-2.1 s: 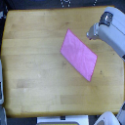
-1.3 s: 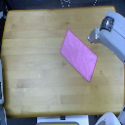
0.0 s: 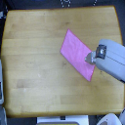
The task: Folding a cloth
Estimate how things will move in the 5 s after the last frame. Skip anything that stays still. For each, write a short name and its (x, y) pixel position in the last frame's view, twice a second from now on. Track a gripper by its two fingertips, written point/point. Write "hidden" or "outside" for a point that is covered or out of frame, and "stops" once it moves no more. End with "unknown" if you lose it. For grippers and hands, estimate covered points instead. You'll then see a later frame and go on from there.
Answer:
pink cloth: (79, 55) (79, 55) (79, 55) (79, 55) (79, 55) (80, 55) (80, 55) (80, 55) (80, 54) (76, 50) (71, 45)
robot gripper: (88, 62)/(99, 63) (87, 61)/(97, 62) (87, 62)/(98, 63) (88, 63)/(98, 65) (89, 65)/(98, 66) (91, 64)/(96, 65) (93, 63)/(94, 63) (93, 63)/(94, 63) (93, 62)/(94, 62) (87, 52)/(88, 52) (77, 43)/(78, 43)

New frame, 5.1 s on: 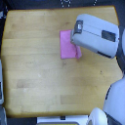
pink cloth: (70, 44) (67, 43) (64, 41) (62, 39) stops
robot gripper: (74, 41)/(75, 41) (67, 39)/(68, 39) (61, 37)/(62, 37) (59, 34)/(62, 35) (57, 33)/(63, 34) (55, 32)/(65, 33) (54, 31)/(65, 32) (54, 28)/(65, 30) (57, 21)/(69, 22) (64, 14)/(77, 16) (74, 14)/(87, 15)

